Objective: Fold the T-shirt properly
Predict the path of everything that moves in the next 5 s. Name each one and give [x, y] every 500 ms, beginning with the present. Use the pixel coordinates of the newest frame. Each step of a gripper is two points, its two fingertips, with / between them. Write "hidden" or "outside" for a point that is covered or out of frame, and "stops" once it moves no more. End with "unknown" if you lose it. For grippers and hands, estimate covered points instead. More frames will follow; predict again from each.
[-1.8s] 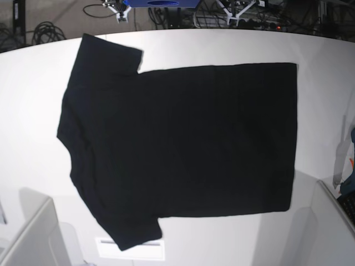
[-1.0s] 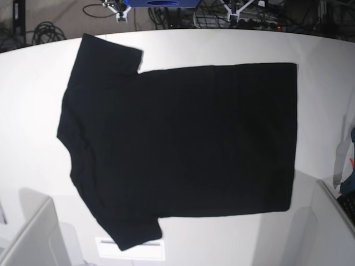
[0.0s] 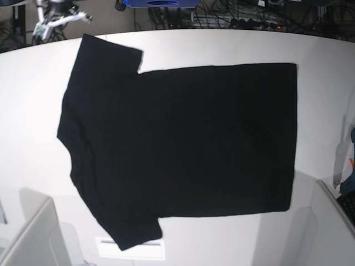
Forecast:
black T-shirt: [175, 141] [175, 141] [175, 141] [175, 141] [175, 141] [175, 139] [175, 134] [175, 128] [177, 142] [178, 154] [178, 156]
robot's left gripper: [273, 2]/[273, 2] [313, 28]/[313, 28] [310, 39]/[297, 41] [331, 53]/[319, 58] [315, 53]/[304, 58] [296, 70]/[287, 76] [291, 68]/[291, 69] [294, 62]/[294, 62] [311, 87]/[310, 87] [292, 116]/[292, 116] [297, 122]/[297, 122]
robot's right gripper: [59, 32]/[59, 32] [62, 85]/[52, 78] [70, 79]/[62, 70] [85, 77]/[75, 71] [83, 70]/[83, 70] [84, 70]/[83, 70] [83, 66]/[83, 66] [80, 63]/[80, 63] [78, 108]/[78, 108] [75, 139]/[75, 139] [90, 159]/[90, 159]

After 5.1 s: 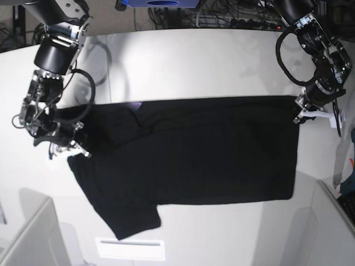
black T-shirt: [178, 156] [178, 157] [178, 157] [178, 157] [178, 157] [178, 157] [178, 157] [178, 157] [179, 145] [181, 125] [183, 107]
robot's left gripper: [296, 123]/[295, 123] [295, 129]/[294, 130] [297, 132]/[297, 133] [298, 134]/[297, 134] [322, 110]/[313, 126] [307, 92]/[302, 110] [306, 101]/[302, 113] [298, 104]/[298, 104] [299, 97]/[299, 97] [309, 61]/[308, 61] [314, 45]/[313, 46]
robot's right gripper: [91, 155]/[91, 155] [89, 167]/[89, 166] [91, 170]/[91, 169] [93, 171]/[91, 169] [75, 166]/[67, 159] [78, 119]/[71, 107] [73, 124]/[69, 110] [68, 126]/[65, 118] [62, 109]/[62, 108] [66, 82]/[65, 82] [68, 61]/[67, 61]

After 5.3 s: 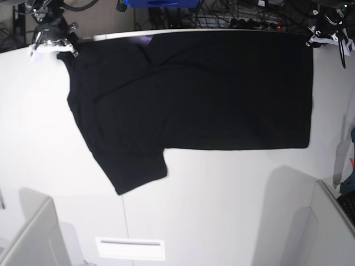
robot's left gripper: [314, 46]/[313, 47] [318, 50]/[317, 51] [351, 37]/[339, 52] outside/[344, 64] outside/[348, 61] [354, 53]/[348, 62] [354, 71]/[345, 78] [344, 128]/[336, 136] [327, 143]/[312, 153] [318, 141]/[302, 150] [313, 145]/[297, 152]
robot's right gripper: [68, 58]/[68, 57] [71, 55]/[70, 54] [57, 72]/[50, 61] [78, 160]/[66, 152] [99, 175]/[86, 168] [109, 171]/[95, 167] [103, 168]/[103, 167] [109, 173]/[108, 173] stops

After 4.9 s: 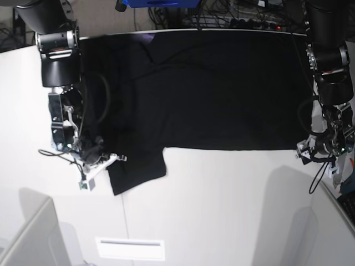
black T-shirt: [184, 96] [184, 96] [184, 94] [185, 86] [187, 76] [189, 70] [189, 67] [189, 67] [189, 66] [189, 74] [189, 91]
robot's left gripper: [313, 145]/[297, 153] [304, 146]/[303, 146] [307, 132]/[307, 133] [316, 110]/[315, 110] [317, 107]/[317, 107] [315, 93]/[315, 92] [313, 74]/[312, 74] [312, 70]/[311, 70] [335, 74]/[321, 71] [296, 61]/[296, 61] [294, 87]/[294, 87]
robot's right gripper: [108, 170]/[108, 170] [108, 169]/[108, 169] [95, 167]/[94, 167] [84, 143]/[83, 143] [78, 112]/[77, 112] [68, 91]/[68, 90] [71, 75]/[70, 75] [71, 69]/[71, 69] [63, 79]/[55, 75] [84, 74]/[84, 74] [82, 109]/[82, 109]

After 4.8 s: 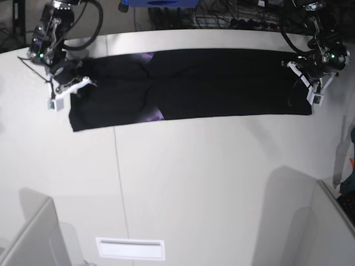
black T-shirt: [189, 86] [189, 97] [189, 97] [189, 97] [191, 97] [196, 97] [195, 97] [185, 98] stops
robot's left gripper: [294, 78]/[294, 78] [314, 97]/[314, 97] [335, 78]/[316, 80] [314, 93]/[294, 97] [308, 95]/[306, 96] [327, 92]/[326, 92] [259, 95]/[257, 94] [226, 103]/[224, 102] [224, 101]/[221, 101] [224, 98]/[222, 97] [228, 99]/[217, 97]
robot's right gripper: [83, 96]/[83, 96] [79, 110]/[79, 110] [88, 122]/[88, 122] [97, 120]/[97, 120] [97, 114]/[96, 114] [100, 110]/[99, 110] [101, 112]/[100, 112] [96, 112]/[96, 112] stops

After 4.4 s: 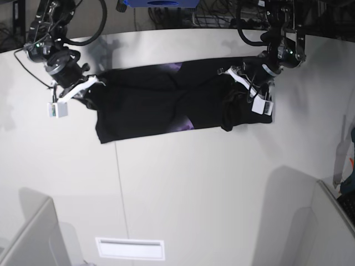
black T-shirt: [184, 98] [183, 98] [183, 98] [182, 98] [182, 98] [182, 98] [182, 98] [184, 98] [201, 96] [200, 97] [193, 100]
robot's left gripper: [224, 100]/[221, 99] [227, 99]/[219, 98] [197, 97]/[178, 89] [311, 82]/[311, 82] [316, 68]/[316, 68] [289, 77]/[289, 77] [264, 89]/[264, 89] [279, 89]/[278, 89] [277, 93]/[276, 93] [258, 98]/[258, 98] [237, 99]/[236, 99]
robot's right gripper: [96, 113]/[96, 113] [96, 113]/[96, 112] [95, 116]/[95, 116] [103, 124]/[84, 121] [104, 118]/[88, 112] [115, 116]/[99, 112] [109, 112]/[107, 112] [115, 118]/[113, 118] [169, 110]/[167, 110] [207, 107]/[205, 107] [192, 118]/[190, 119]

